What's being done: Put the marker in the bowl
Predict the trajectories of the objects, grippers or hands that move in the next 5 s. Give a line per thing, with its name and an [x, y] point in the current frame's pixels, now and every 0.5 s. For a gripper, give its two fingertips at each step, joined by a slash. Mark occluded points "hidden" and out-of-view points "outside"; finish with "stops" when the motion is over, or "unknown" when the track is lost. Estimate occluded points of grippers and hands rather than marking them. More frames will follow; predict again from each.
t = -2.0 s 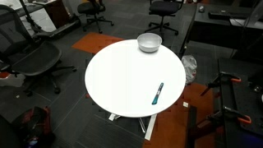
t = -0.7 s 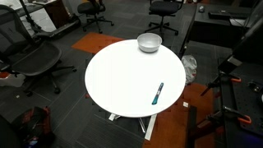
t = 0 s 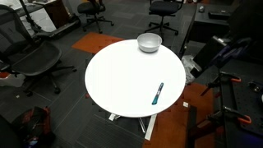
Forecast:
gripper: [216, 66]/[195, 74] [204, 77]/[180, 80] [192, 78]/[170, 78] [184, 77]/[163, 76] [176, 82]/[157, 81] [174, 91]/[155, 89] [170, 91]/[152, 89] [170, 93]/[152, 91] [168, 95]/[153, 94] [162, 97]/[158, 97] [161, 95]/[157, 95]

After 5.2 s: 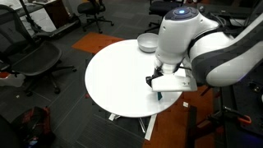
teal marker: [158, 88] [163, 75] [165, 57] [163, 38] [162, 26] [161, 25] [159, 27] [156, 30] [153, 33] [150, 41] [149, 44]
gripper: [160, 90]/[157, 90] [165, 76]/[161, 77] [167, 56]/[164, 57] [164, 36]/[161, 37] [164, 24]/[161, 25] [163, 24]/[160, 25] [161, 25]/[158, 26] [158, 30]/[155, 31] [155, 34]/[153, 35] [155, 34]/[148, 36] [155, 29]/[142, 33]

